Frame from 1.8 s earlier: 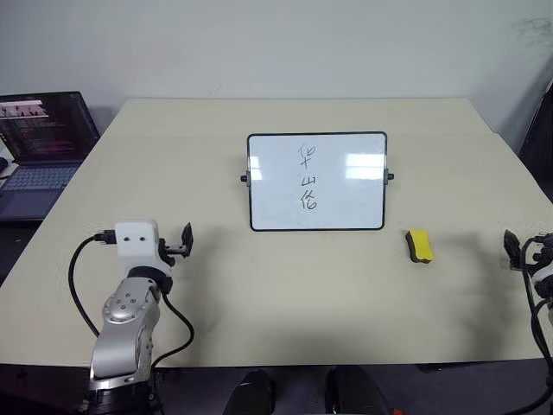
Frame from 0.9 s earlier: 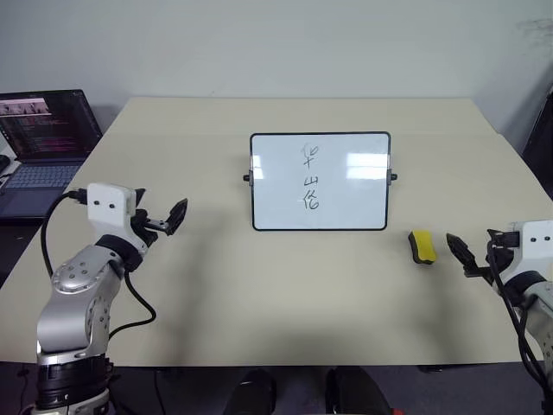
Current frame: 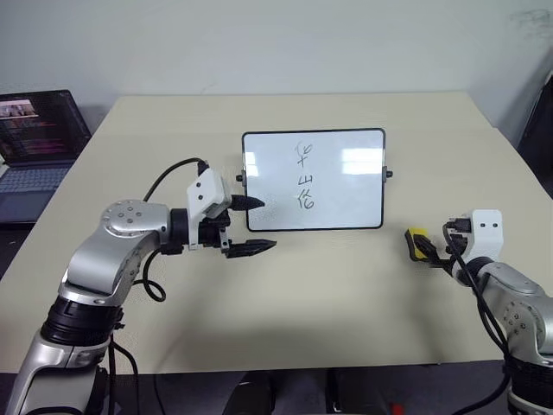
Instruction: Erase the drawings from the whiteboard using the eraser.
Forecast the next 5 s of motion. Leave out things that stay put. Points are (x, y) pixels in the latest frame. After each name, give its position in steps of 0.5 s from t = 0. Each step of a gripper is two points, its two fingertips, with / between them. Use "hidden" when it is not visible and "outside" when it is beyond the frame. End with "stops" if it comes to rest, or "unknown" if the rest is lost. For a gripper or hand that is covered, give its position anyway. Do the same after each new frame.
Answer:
yellow and black eraser: (420, 246) (420, 246) (419, 242) (409, 220) (331, 168) (308, 139) (305, 142) (302, 145) (299, 147) (297, 151) (295, 155)
left gripper: (277, 243)/(265, 204) (279, 246)/(268, 207) (276, 250)/(266, 212) (262, 232)/(243, 201) (253, 199)/(226, 174) (261, 193)/(232, 170) (256, 192)/(227, 172) (251, 192)/(221, 173) stops
right gripper: (413, 235)/(449, 229) (400, 234)/(437, 227) (405, 232)/(428, 229) (391, 214)/(416, 210) (315, 169)/(335, 157) (297, 140)/(314, 131) (295, 144)/(312, 134) (293, 147)/(309, 137) (289, 149)/(306, 138) (288, 153)/(304, 142) (286, 156)/(302, 146)

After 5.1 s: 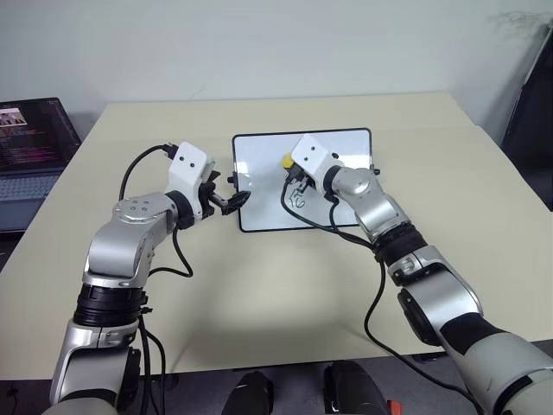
yellow and black eraser: (294, 165) (296, 149) (293, 160) (293, 169) (307, 147) (293, 156) (296, 158) (324, 189) (330, 211) (314, 169) (303, 182)
left gripper: (251, 192)/(221, 173) (251, 192)/(220, 173) (252, 192)/(221, 173) (259, 195)/(229, 176) (276, 199)/(246, 181) (271, 195)/(240, 176) (268, 188)/(237, 171) (256, 196)/(224, 179) (239, 207)/(208, 189) (245, 202)/(217, 182) (246, 206)/(219, 185)
right gripper: (285, 168)/(301, 156) (287, 153)/(304, 141) (284, 164)/(300, 152) (284, 172)/(300, 160) (297, 150)/(314, 138) (284, 158)/(300, 147) (287, 161)/(303, 149) (305, 189)/(324, 177) (310, 211)/(327, 197) (303, 171)/(321, 159) (294, 186)/(310, 174)

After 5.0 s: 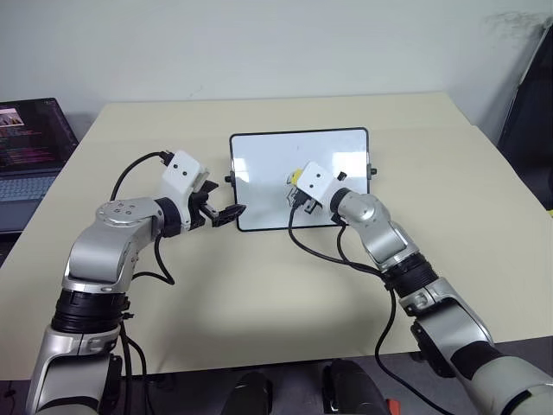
yellow and black eraser: (303, 182) (296, 185) (290, 188) (292, 186) (292, 187) (307, 182) (328, 172) (343, 216) (332, 216) (310, 176) (297, 191)
left gripper: (246, 206)/(219, 185) (242, 206)/(215, 186) (238, 206)/(211, 186) (238, 206)/(210, 188) (240, 208)/(213, 189) (242, 208)/(214, 189) (243, 210)/(216, 191) (249, 228)/(224, 206) (248, 234)/(223, 212) stops
right gripper: (294, 186)/(310, 174) (288, 189)/(304, 177) (282, 192)/(297, 180) (284, 190)/(299, 177) (284, 191)/(299, 178) (298, 187)/(313, 174) (317, 176)/(334, 163) (329, 219)/(343, 204) (317, 218)/(330, 203) (298, 178)/(310, 164) (285, 194)/(296, 179)

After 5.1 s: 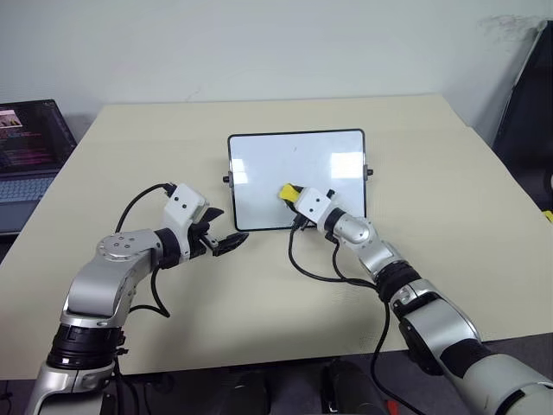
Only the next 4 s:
yellow and black eraser: (295, 197) (289, 218) (286, 203) (285, 196) (267, 203) (364, 201) (377, 216) (390, 230) (393, 236)
left gripper: (250, 233)/(225, 211) (248, 233)/(223, 212) (248, 235)/(223, 213) (247, 236)/(222, 214) (249, 234)/(224, 213) (278, 232)/(259, 201) (294, 252)/(283, 217) (310, 272)/(307, 233) (316, 279)/(316, 239)
right gripper: (283, 200)/(294, 185) (278, 222)/(287, 207) (275, 207)/(284, 191) (274, 199)/(284, 184) (256, 206)/(264, 190) (349, 198)/(370, 189) (363, 211)/(384, 205) (377, 225)/(399, 220) (378, 228)/(409, 226)

